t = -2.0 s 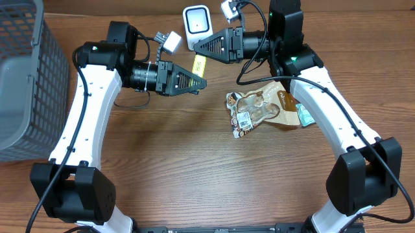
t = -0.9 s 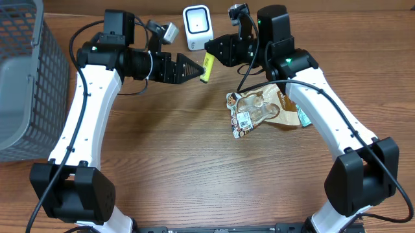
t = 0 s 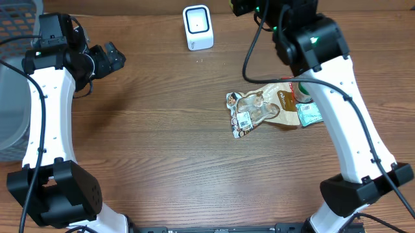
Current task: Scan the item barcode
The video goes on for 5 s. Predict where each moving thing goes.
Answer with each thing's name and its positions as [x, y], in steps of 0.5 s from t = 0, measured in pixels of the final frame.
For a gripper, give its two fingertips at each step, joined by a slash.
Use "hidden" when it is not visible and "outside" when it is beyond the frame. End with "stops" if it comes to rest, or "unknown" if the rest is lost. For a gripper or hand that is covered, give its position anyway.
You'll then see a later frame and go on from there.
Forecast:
yellow highlighter: [232, 3] hidden hidden [198, 17] [199, 18] [236, 66] [261, 103] [264, 133] [267, 162] stops
robot's right gripper: outside outside [185, 10]/[187, 8] [191, 17]/[192, 15] [190, 16]/[191, 14] [235, 37]/[238, 35] [256, 96]/[259, 95] [252, 102]/[261, 99] [243, 105]/[270, 97] stops

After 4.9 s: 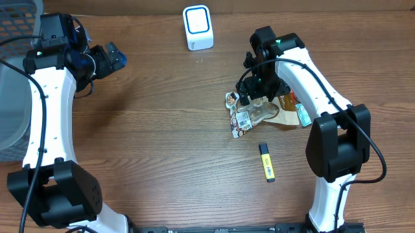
robot's left gripper: [93, 77]/[121, 60] [93, 77]/[121, 60] [95, 69]/[126, 54] [72, 73]/[114, 61] [109, 159]/[141, 148] [102, 127]/[137, 128] [111, 129]/[143, 132] [114, 135]/[148, 138] stops
robot's right gripper: [243, 104]/[270, 96] [242, 104]/[270, 96] [242, 104]/[270, 96] [242, 104]/[270, 96] [242, 104]/[270, 96] [243, 105]/[270, 97] [243, 105]/[270, 97] [243, 105]/[270, 97] [243, 105]/[270, 97] [243, 105]/[270, 97] [239, 97]/[268, 86]

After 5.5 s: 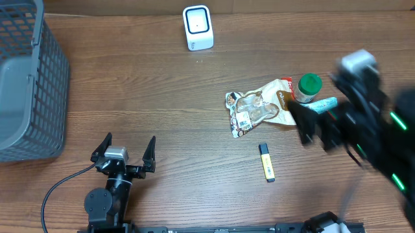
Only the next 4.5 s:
robot's right gripper: [283, 97]/[327, 77] [331, 165]/[382, 139] [318, 176]/[364, 158] [294, 132]/[336, 119] [282, 137]/[315, 128] [284, 136]/[318, 128] [288, 134]/[323, 128] stops

